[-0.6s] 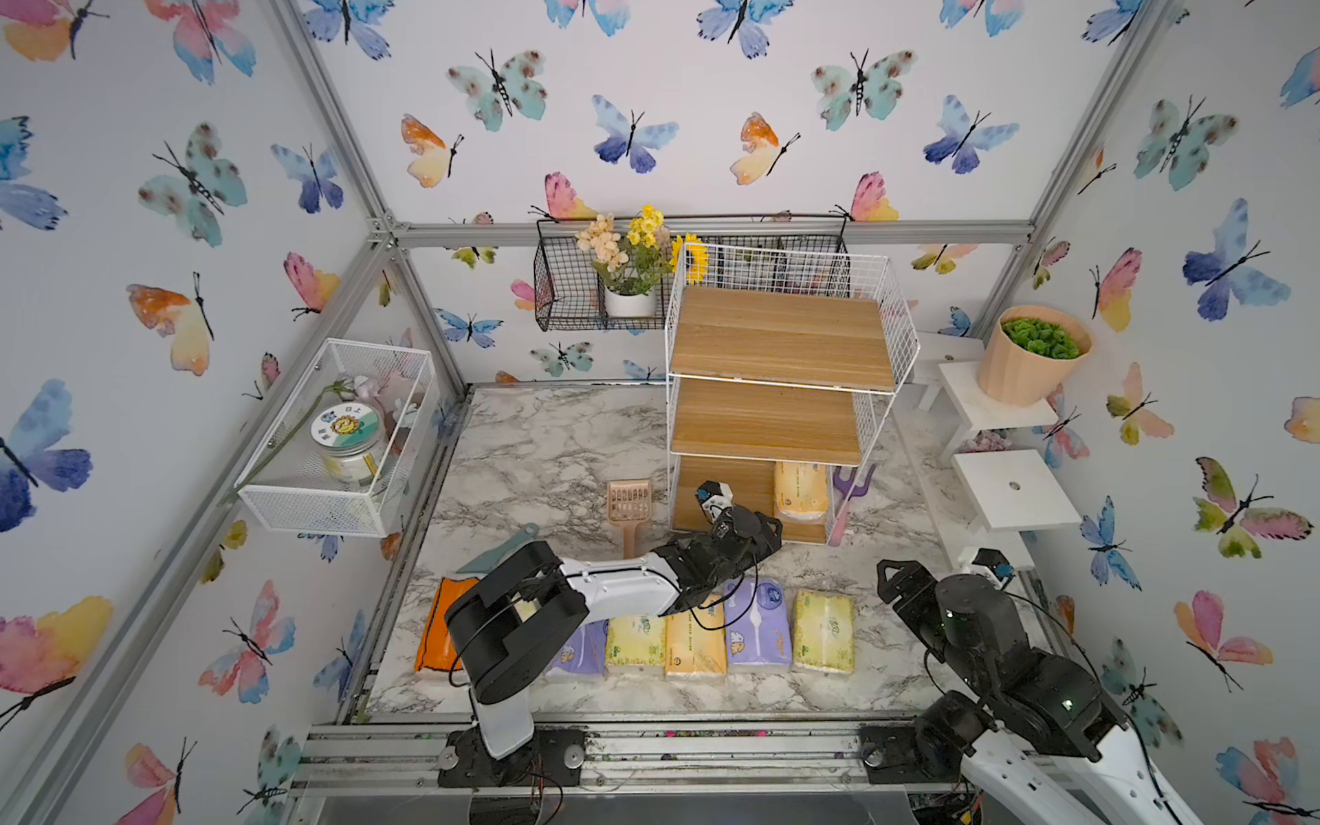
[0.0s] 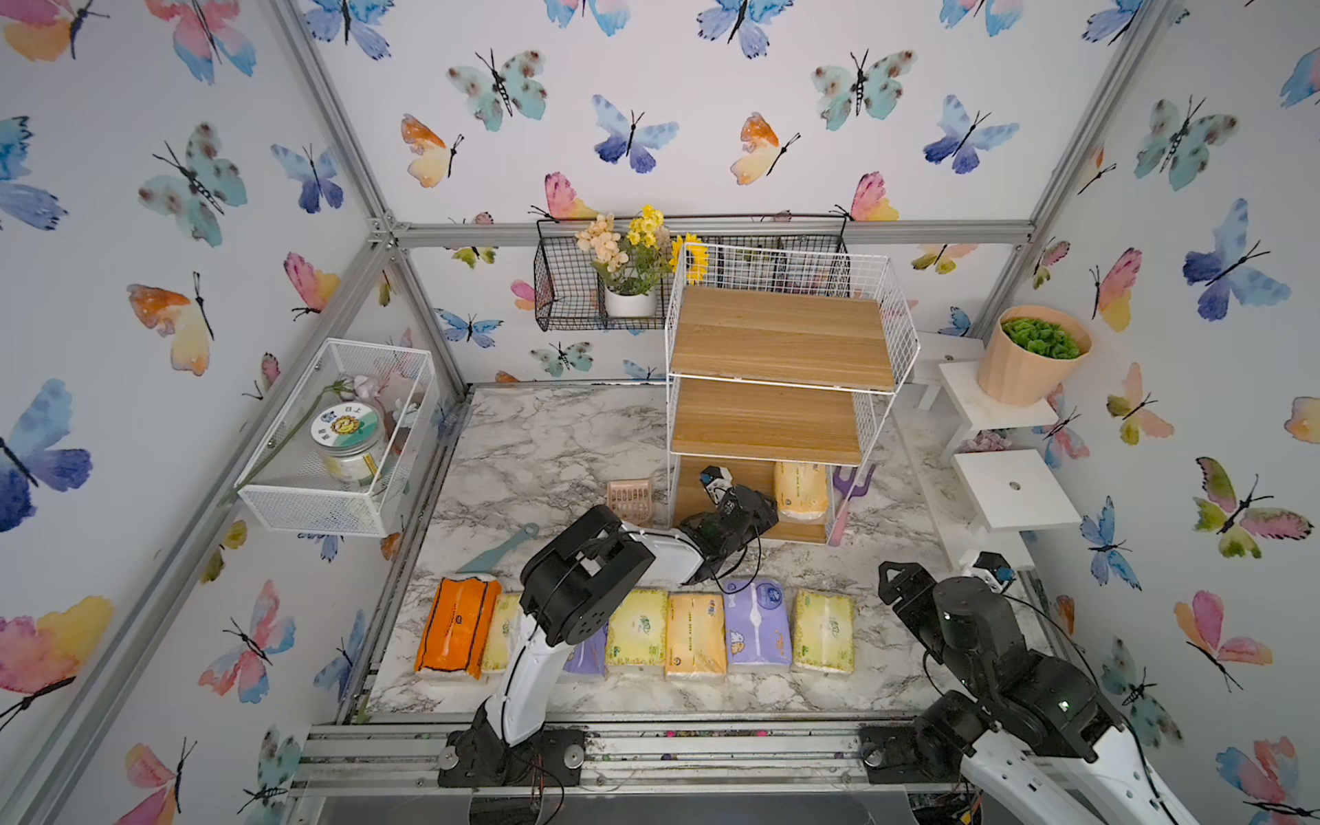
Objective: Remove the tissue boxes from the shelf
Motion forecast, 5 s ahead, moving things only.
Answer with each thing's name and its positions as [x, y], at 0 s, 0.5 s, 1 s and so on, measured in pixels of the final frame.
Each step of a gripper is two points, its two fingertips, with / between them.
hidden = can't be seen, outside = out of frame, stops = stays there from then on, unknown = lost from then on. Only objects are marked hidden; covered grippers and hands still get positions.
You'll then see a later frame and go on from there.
pale orange tissue pack: [800, 487] [800, 487] [798, 489] [781, 507] [780, 517] [783, 524] [786, 530] [786, 532] [787, 539] [795, 544] [802, 549]
robot's left gripper: [756, 513]/[775, 500] [773, 499]/[783, 491] [776, 500]/[777, 499] [760, 509]/[760, 508] [756, 524]/[756, 523] [760, 527]/[761, 525] [767, 536]/[767, 535] [757, 552]/[761, 520] [741, 566]/[748, 528] [765, 555]/[769, 522] [777, 551]/[781, 531]
robot's right gripper: [882, 563]/[909, 597] [875, 561]/[902, 595] [860, 559]/[885, 592] [818, 555]/[841, 588] [818, 534]/[823, 569] [806, 522]/[809, 555] [803, 521]/[803, 541] [804, 527]/[804, 534] [807, 541]/[808, 546] [817, 548]/[816, 553] [827, 552]/[825, 557]

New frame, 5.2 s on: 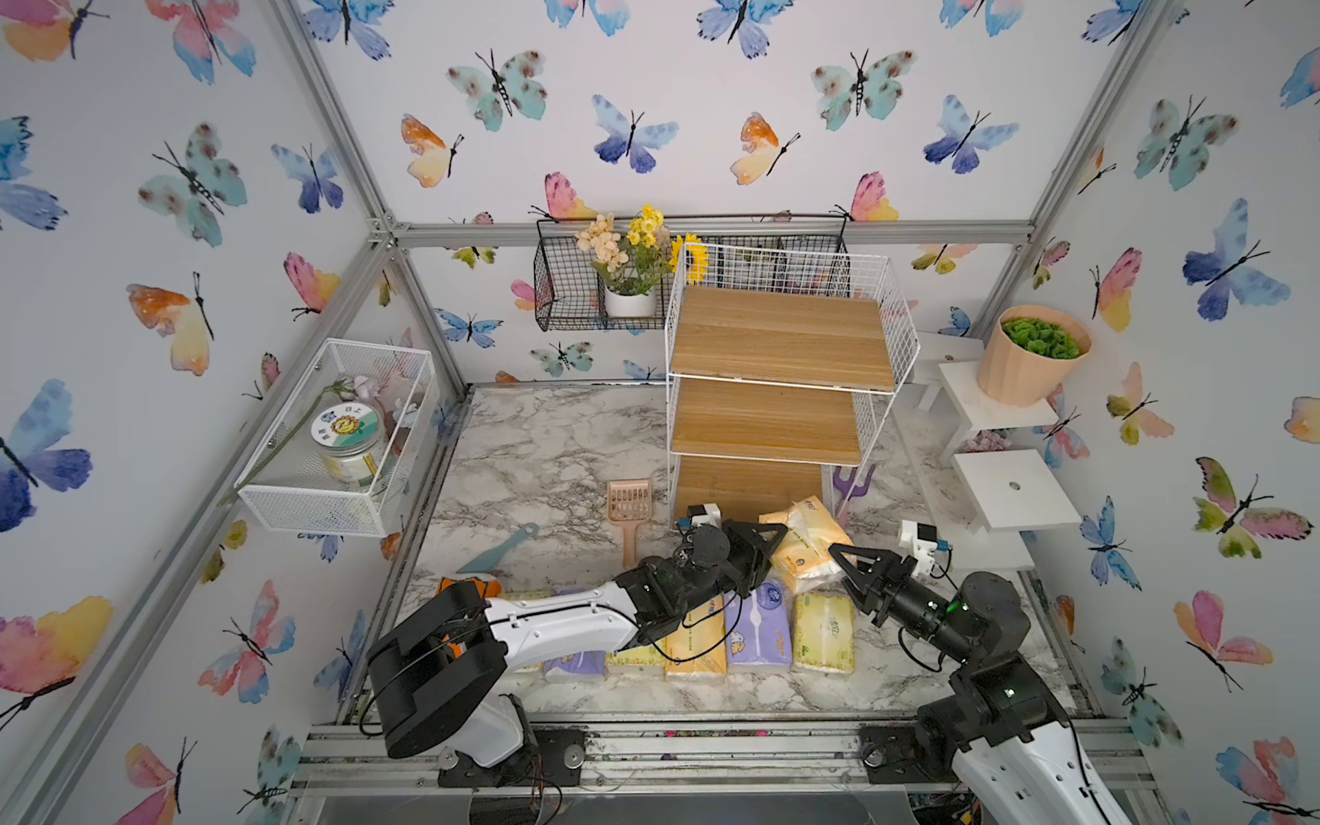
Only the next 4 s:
pale orange tissue pack: [806, 544] [840, 574] [875, 601] [895, 618] [889, 625] stops
robot's left gripper: [783, 540]/[785, 529] [790, 551]/[794, 543] [860, 576]/[868, 572] [878, 603]/[887, 600] [848, 595]/[882, 585] [737, 530]/[777, 514] [549, 516]/[597, 486] [471, 524]/[521, 496] [467, 527]/[520, 507]
robot's right gripper: [832, 547]/[830, 557] [907, 511]/[925, 549] [942, 508]/[971, 545] [949, 510]/[980, 548] [950, 510]/[981, 549] [904, 532]/[942, 571] [895, 502]/[942, 534] [887, 501]/[939, 516] [869, 498]/[920, 504]

